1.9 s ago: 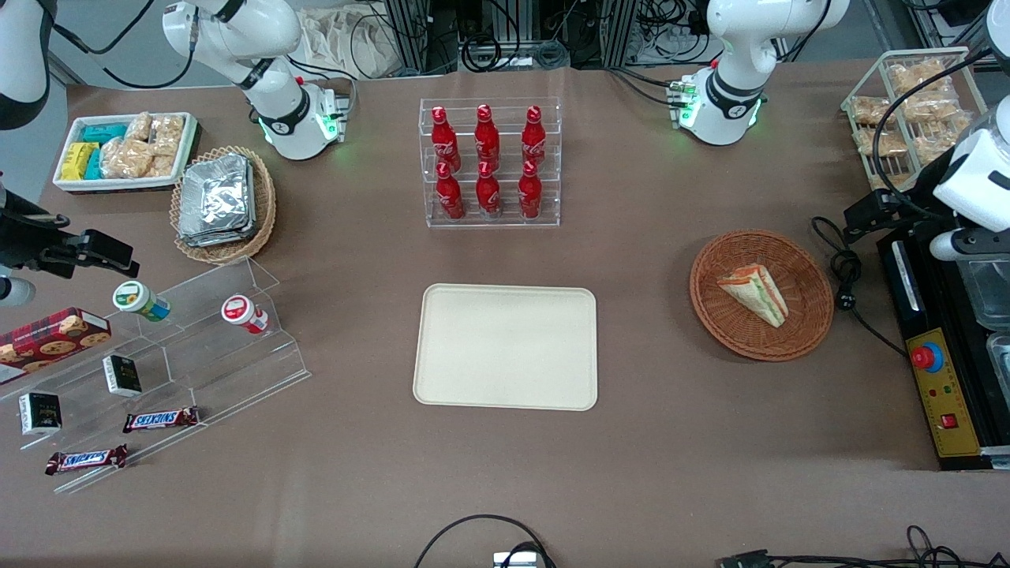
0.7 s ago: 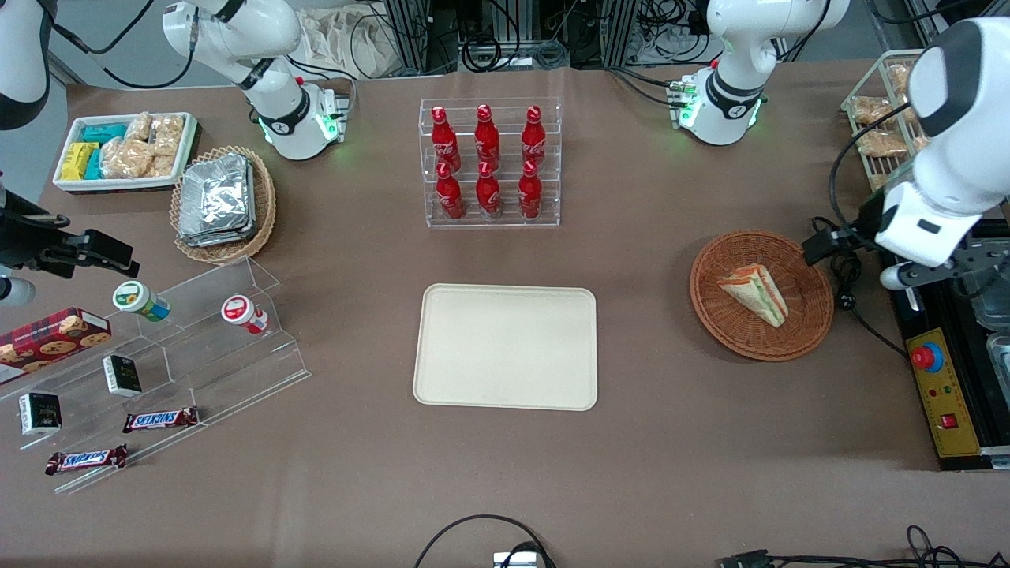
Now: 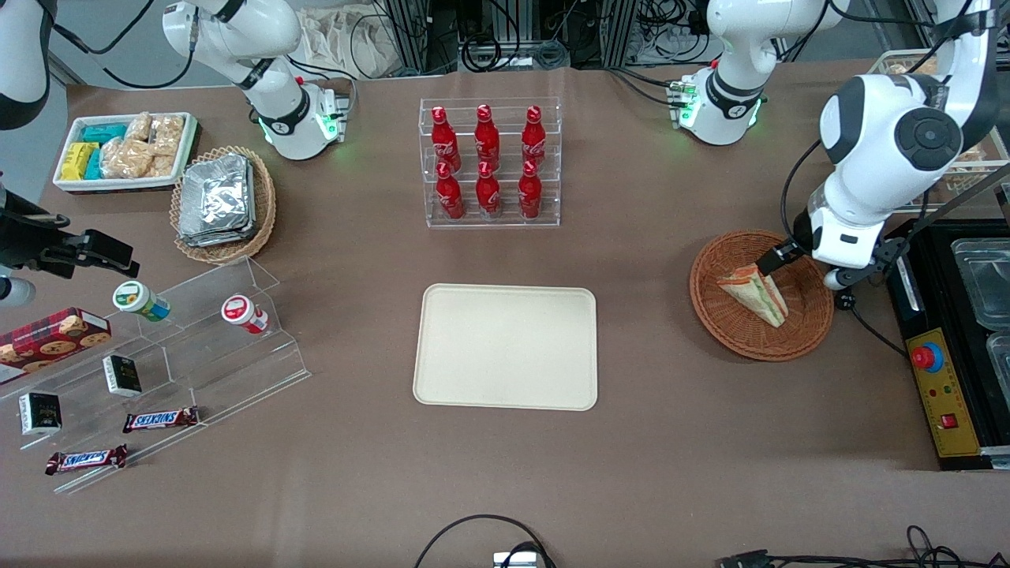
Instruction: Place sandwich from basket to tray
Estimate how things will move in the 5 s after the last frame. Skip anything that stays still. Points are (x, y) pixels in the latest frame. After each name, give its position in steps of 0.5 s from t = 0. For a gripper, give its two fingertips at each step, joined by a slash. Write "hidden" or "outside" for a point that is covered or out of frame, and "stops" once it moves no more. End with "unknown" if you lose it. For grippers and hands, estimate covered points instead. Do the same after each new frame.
triangular sandwich: (757, 293) (757, 293) (757, 293) (757, 293) (758, 294) (759, 294) (762, 296) (752, 301) (718, 311) (684, 320) (638, 328)
gripper: (764, 272)/(804, 249) (751, 277)/(784, 253) (744, 285)/(775, 262) (737, 295)/(766, 272) (739, 295)/(761, 276) (745, 291)/(753, 284) (755, 283)/(764, 280) (747, 283)/(757, 284) (718, 291)/(728, 292) (679, 296)/(689, 298) (635, 304)/(644, 305)

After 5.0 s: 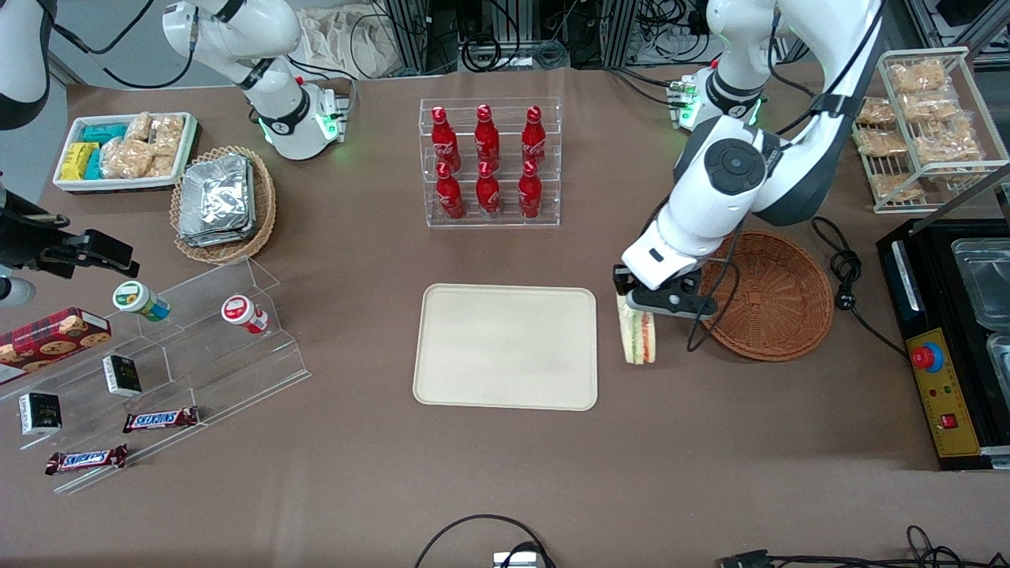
triangular sandwich: (636, 328) (597, 333) (574, 340) (568, 346) (562, 343) stops
gripper: (633, 304)/(642, 305) (596, 307)/(605, 309) (574, 316)/(583, 319) (563, 328)/(572, 329) (561, 327)/(569, 328) (552, 322)/(566, 325) (538, 324)/(580, 330) (562, 343)/(609, 340) (619, 358)/(672, 346) (670, 370)/(725, 354) (746, 358)/(806, 345)

